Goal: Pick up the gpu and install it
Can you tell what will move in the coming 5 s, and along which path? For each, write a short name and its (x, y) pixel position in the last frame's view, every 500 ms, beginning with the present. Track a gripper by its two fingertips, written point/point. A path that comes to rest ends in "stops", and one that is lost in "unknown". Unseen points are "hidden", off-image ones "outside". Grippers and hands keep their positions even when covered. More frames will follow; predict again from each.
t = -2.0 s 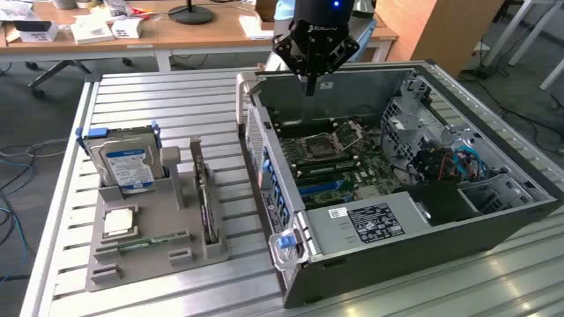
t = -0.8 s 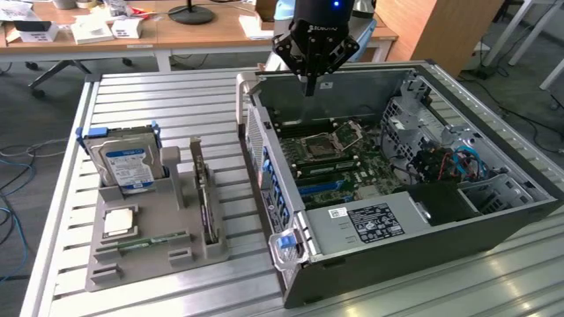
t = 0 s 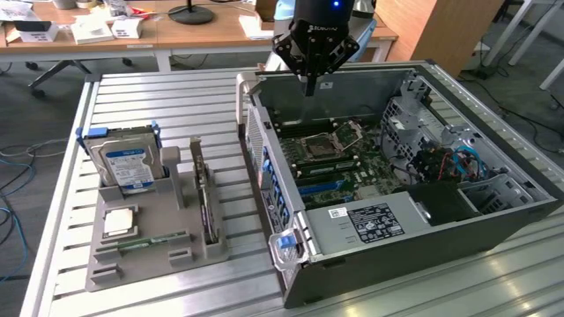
gripper: (307, 92)/(307, 92) (300, 93)/(300, 93) (290, 94)/(290, 94) (277, 95)/(277, 95) (263, 96)/(263, 96) (249, 97)/(248, 97) (235, 99)/(234, 99) (221, 100)/(220, 100) (206, 101)/(206, 101) (202, 101)/(202, 101) (202, 102)/(201, 102)

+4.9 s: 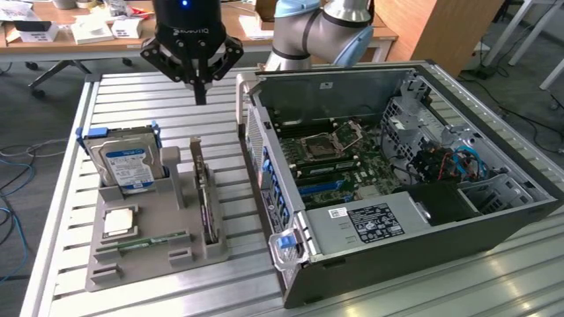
gripper: (202, 102)/(202, 102) (202, 106)/(202, 106) (202, 113)/(202, 113) (202, 119)/(202, 119) (202, 127)/(201, 127) (200, 134)/(200, 134) (197, 139)/(197, 139) (195, 140)/(195, 140) stops

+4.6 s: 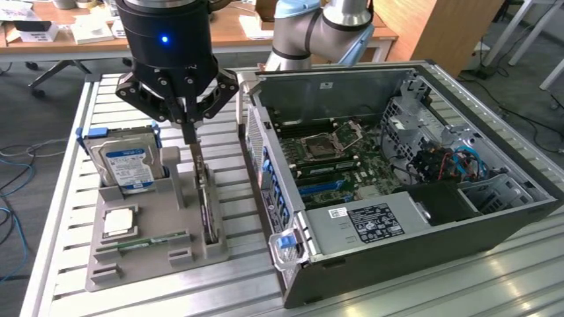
gripper: (192, 141)/(192, 141) (192, 141)/(192, 141) (195, 140)/(189, 141) (203, 139)/(181, 141) (209, 138)/(175, 141) (209, 141)/(175, 144) (210, 146)/(176, 149) (210, 151)/(178, 154) (211, 155)/(179, 158) (211, 159)/(180, 162) (212, 164)/(181, 167)

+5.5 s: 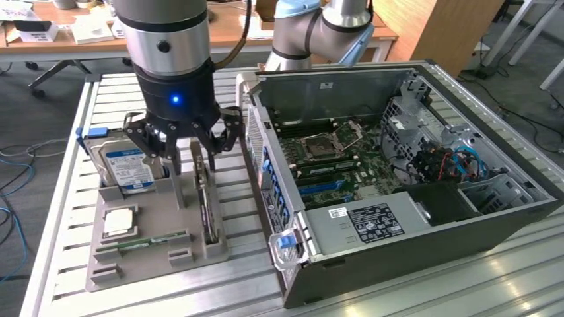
gripper: (212, 168)/(182, 171) (213, 171)/(183, 175) (213, 175)/(184, 179) (214, 179)/(184, 182) (214, 183)/(185, 186) (214, 186)/(186, 189) (215, 189)/(187, 193) (215, 192)/(188, 195) (216, 192)/(188, 196) (217, 194)/(189, 198) (217, 197)/(190, 201)

